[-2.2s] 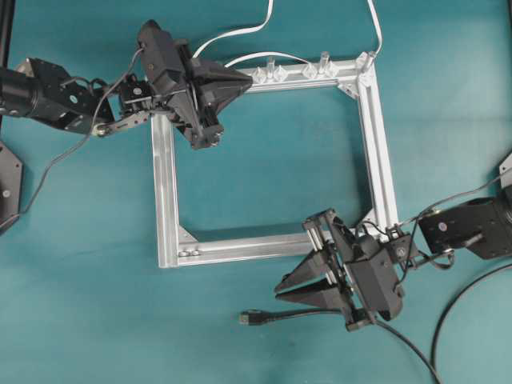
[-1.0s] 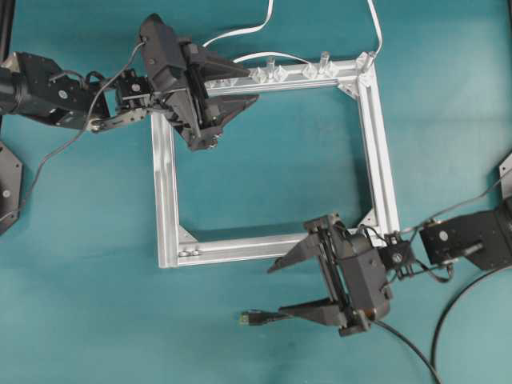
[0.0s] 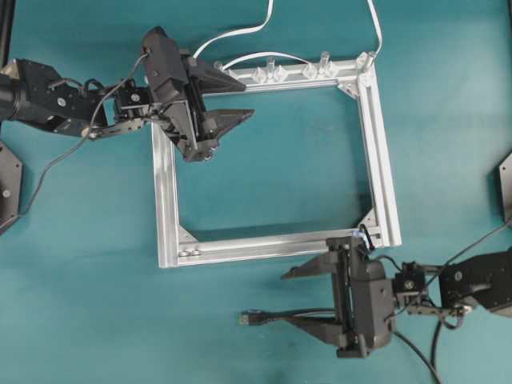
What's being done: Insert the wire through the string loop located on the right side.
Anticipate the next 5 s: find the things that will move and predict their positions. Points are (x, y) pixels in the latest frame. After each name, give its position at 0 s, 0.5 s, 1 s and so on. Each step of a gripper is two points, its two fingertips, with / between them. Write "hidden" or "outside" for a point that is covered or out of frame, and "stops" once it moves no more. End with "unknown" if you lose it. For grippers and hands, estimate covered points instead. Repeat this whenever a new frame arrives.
black USB cable: (390, 328) (390, 328) (390, 328) (390, 328) (390, 330) (390, 330) (395, 327) (399, 326) (403, 327) (418, 323) (446, 313)
robot's right gripper: (285, 328)/(282, 277) (273, 341)/(270, 292) (272, 342)/(269, 295) (272, 342)/(269, 295) (275, 325)/(274, 319) (276, 326)/(276, 320) (277, 326)/(276, 320) (284, 329)/(283, 322) (285, 330)/(284, 324) (307, 329)/(305, 323) (384, 303)/(382, 297)

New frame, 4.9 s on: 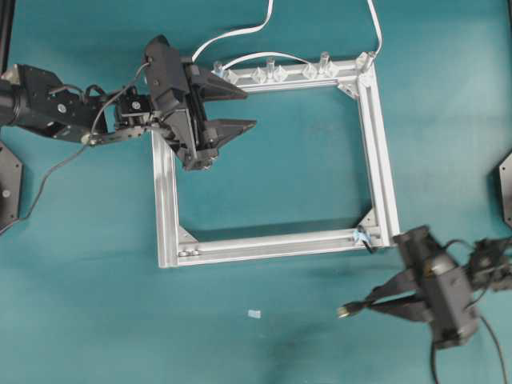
black USB cable: (445, 315) (451, 304) (455, 298) (457, 287) (457, 281) (457, 278) (457, 278) (457, 279) (456, 279) (456, 281) (452, 285)
robot's left gripper: (244, 90)/(255, 127) (244, 90)/(255, 127) (244, 90)/(256, 127) (243, 91)/(255, 128) (243, 91)/(255, 128) (244, 91)/(255, 128) (244, 91)/(255, 128) (244, 92)/(255, 129) (244, 93)/(256, 130) (246, 97)/(256, 134) (246, 105)/(256, 143)
robot's right gripper: (368, 309)/(366, 303) (415, 292)/(413, 286) (432, 281)/(429, 275) (424, 254)/(422, 248) (420, 231)/(418, 225) (419, 231)/(418, 225) (419, 231)/(418, 225) (419, 231)/(418, 225) (413, 235)/(412, 229) (391, 239)/(390, 233) (369, 242)/(368, 236)

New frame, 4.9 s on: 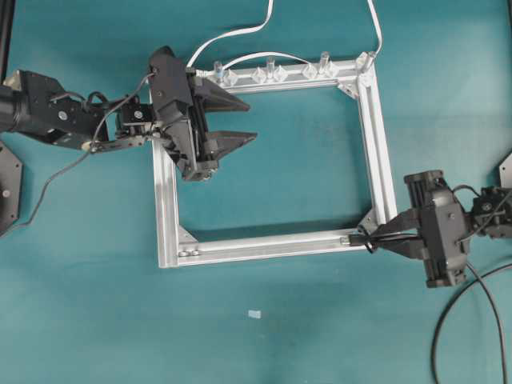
robot's left gripper: (246, 103)/(256, 140) (247, 111)/(257, 149) (246, 183)/(250, 221) (249, 225)/(250, 265) (289, 233)/(293, 272) (345, 232)/(349, 272) (352, 224)/(356, 264) (353, 219)/(358, 258) (353, 231)/(355, 248) stops

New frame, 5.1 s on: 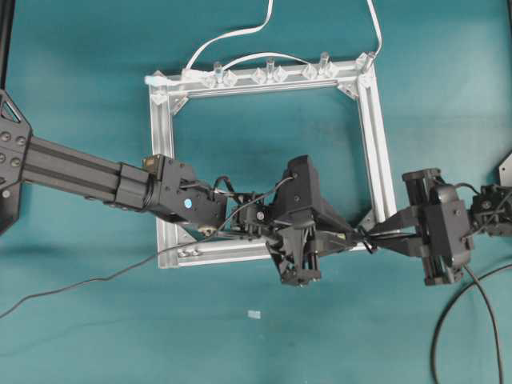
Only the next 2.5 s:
black USB cable: (450, 284) (449, 285) (444, 284) (428, 280) (405, 276) (382, 271)
robot's left gripper: (353, 232)/(355, 249) (351, 236)/(352, 253) (347, 236)/(349, 253) (300, 230)/(302, 246) (219, 229)/(220, 246) (154, 240)/(155, 256)
robot's right gripper: (370, 237)/(369, 230) (385, 249)/(380, 209) (390, 246)/(385, 206) (388, 246)/(383, 206) (382, 248)/(377, 208) (382, 247)/(377, 207)

